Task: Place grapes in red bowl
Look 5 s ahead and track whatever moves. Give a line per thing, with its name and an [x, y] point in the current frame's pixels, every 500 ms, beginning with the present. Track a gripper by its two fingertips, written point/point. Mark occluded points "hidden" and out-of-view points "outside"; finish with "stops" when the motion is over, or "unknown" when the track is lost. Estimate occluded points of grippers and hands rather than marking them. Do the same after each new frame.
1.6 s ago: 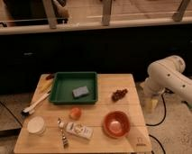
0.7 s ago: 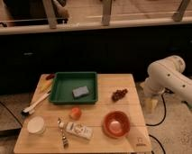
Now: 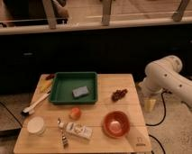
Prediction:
robot's right gripper: [146, 111]/[139, 87] [137, 108]/[129, 85] [133, 105]/[124, 84] [129, 103]/[120, 83] [128, 102]/[120, 83] [127, 102]/[119, 83] [126, 102]/[119, 84] [125, 104]/[119, 86] [123, 103]/[118, 89] [122, 104]/[118, 91] [121, 101]/[119, 94]

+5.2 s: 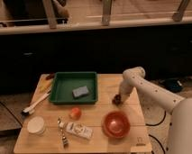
bunch of dark red grapes: [119, 98] [119, 97] [120, 97] [120, 97] [121, 99] [122, 101] [123, 104] [123, 107] [123, 110] [122, 113] [122, 117]
robot's right gripper: [121, 101]/[119, 94] [122, 99]/[121, 96] [123, 99]/[122, 96] [123, 99]/[122, 97] [124, 101]/[123, 98] [125, 102]/[124, 100] [125, 104]/[124, 102] [126, 108]/[125, 106] [125, 112]/[124, 110] [124, 115]/[123, 113] [124, 119]/[121, 115]

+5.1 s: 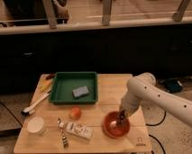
bunch of dark red grapes: [121, 117] [121, 118] [121, 119] [120, 119] [120, 120] [118, 123] stops
robot's right gripper: [124, 119]/[121, 115] [125, 121]/[119, 115] [125, 122]/[118, 114] [125, 122]/[118, 115] [127, 124]/[116, 114] [130, 127]/[114, 111] stops

